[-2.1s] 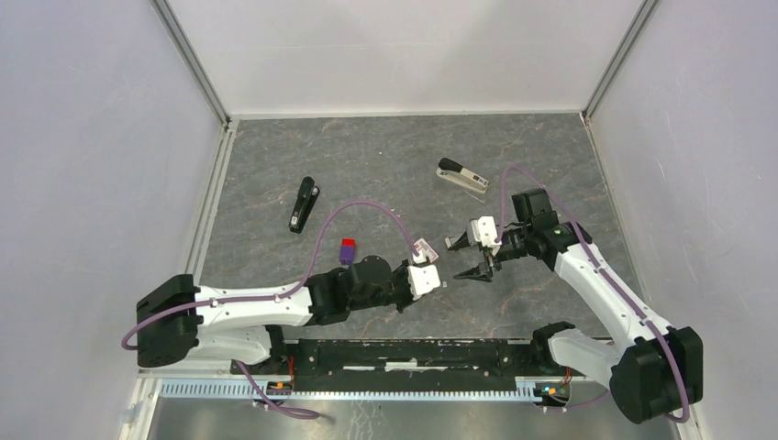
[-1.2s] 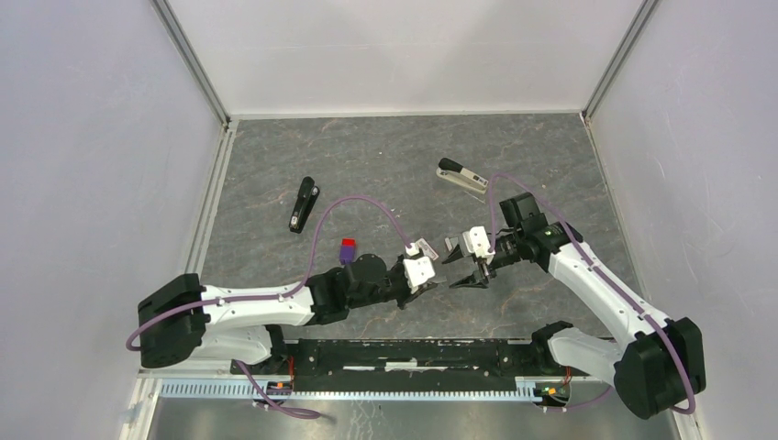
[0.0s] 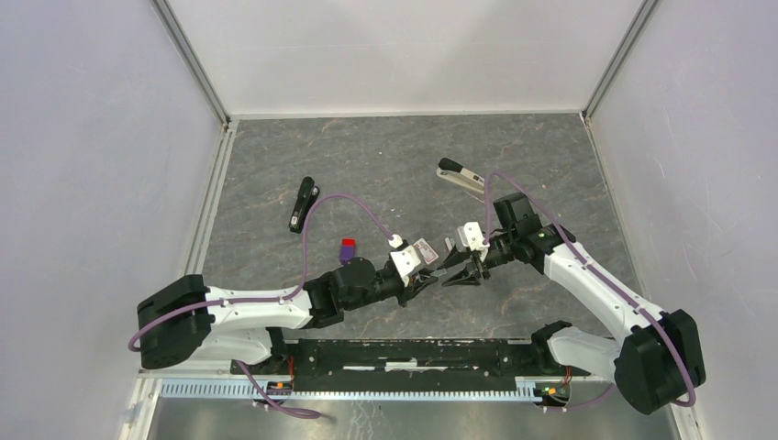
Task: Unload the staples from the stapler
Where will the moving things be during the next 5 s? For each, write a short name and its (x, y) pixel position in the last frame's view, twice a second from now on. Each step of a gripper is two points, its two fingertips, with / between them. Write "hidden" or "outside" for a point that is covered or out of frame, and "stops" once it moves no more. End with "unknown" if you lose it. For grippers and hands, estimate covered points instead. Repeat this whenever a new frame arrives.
silver strip of staples: (438, 275) (438, 275) (438, 273) (441, 266) (447, 257) (455, 252) (460, 249) stops
robot's left gripper: (435, 273)/(437, 277) (435, 273)/(437, 277) (435, 274)/(436, 277) (432, 269)/(440, 284) (398, 236)/(422, 258) (386, 240)/(411, 257) (384, 242)/(410, 259) stops
robot's right gripper: (441, 284)/(437, 270) (442, 282)/(438, 269) (441, 279)/(439, 270) (441, 276)/(440, 272) (451, 258)/(451, 255) (466, 244)/(468, 242) stops

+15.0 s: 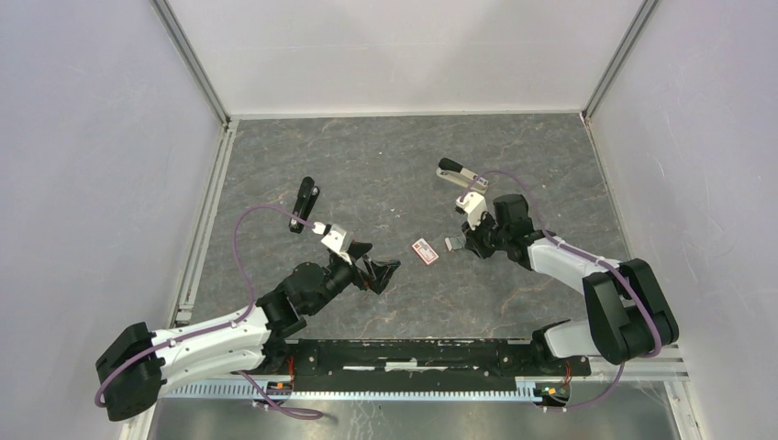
robot's left gripper: (372, 244)/(398, 259) (373, 245)/(398, 259) (373, 245)/(398, 260) (373, 245)/(398, 260) (377, 248)/(402, 261) (391, 242)/(415, 249) (398, 231)/(419, 232) (396, 229)/(420, 237) (404, 240)/(424, 246) (368, 225)/(396, 233) (334, 238)/(362, 243)
robot's right gripper: (466, 245)/(468, 242) (464, 245)/(466, 242) (461, 244)/(464, 240) (460, 241)/(463, 238) (474, 227)/(479, 224) (476, 228)/(486, 218) (480, 222)/(492, 208) (478, 232)/(488, 214) (478, 235)/(488, 216) (441, 266)/(446, 234) (414, 253)/(427, 224)

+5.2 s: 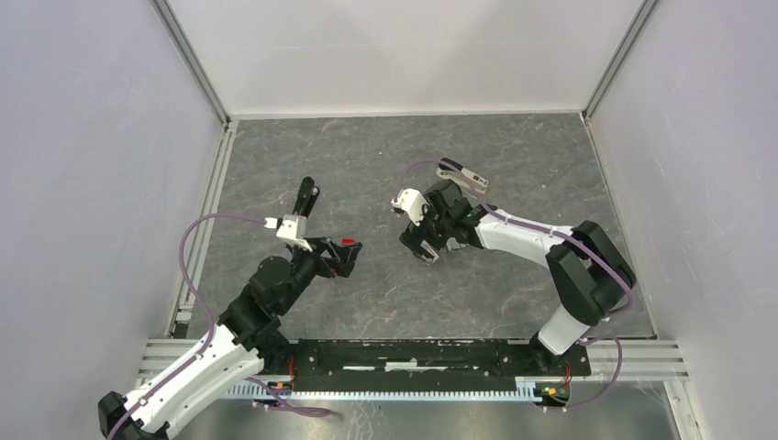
red and white staple box sleeve: (425, 252) (425, 252) hidden (423, 250) (449, 230) hidden (507, 242) stops
robot's left gripper: (332, 238)/(359, 242) (332, 242)/(359, 246) (332, 242)/(359, 246) (332, 242)/(359, 246) (343, 243)/(368, 248) (360, 247)/(384, 252) (367, 246)/(391, 252) stops
robot's right gripper: (416, 253)/(430, 226) (420, 263)/(433, 239) (423, 264)/(433, 246) (427, 257)/(430, 250) (443, 238)/(447, 230) (502, 247)/(506, 239) (508, 248)/(515, 220) (503, 231)/(506, 226) (509, 245)/(511, 241) (502, 239)/(513, 211) (505, 254)/(515, 229)

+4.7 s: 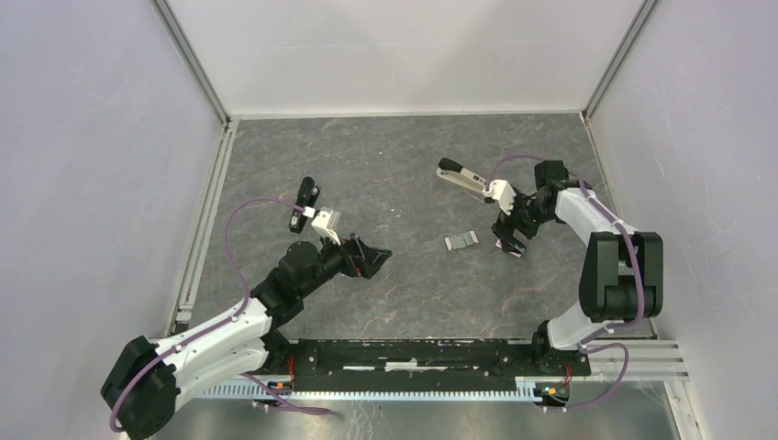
robot's left gripper: (367, 244)/(389, 251) (367, 245)/(389, 251) (367, 245)/(389, 251) (366, 245)/(389, 251) (366, 245)/(389, 252) (366, 246)/(389, 252) (372, 251)/(394, 257) (383, 251)/(403, 255) (408, 249)/(422, 251) stops
robot's right gripper: (504, 248)/(514, 222) (507, 255)/(516, 232) (508, 249)/(515, 233) (507, 246)/(510, 234) (502, 254)/(502, 239) (500, 249)/(499, 239) (500, 250)/(498, 231) (483, 249)/(481, 216) (474, 228)/(479, 220) (475, 235)/(481, 230) (469, 239)/(472, 237)

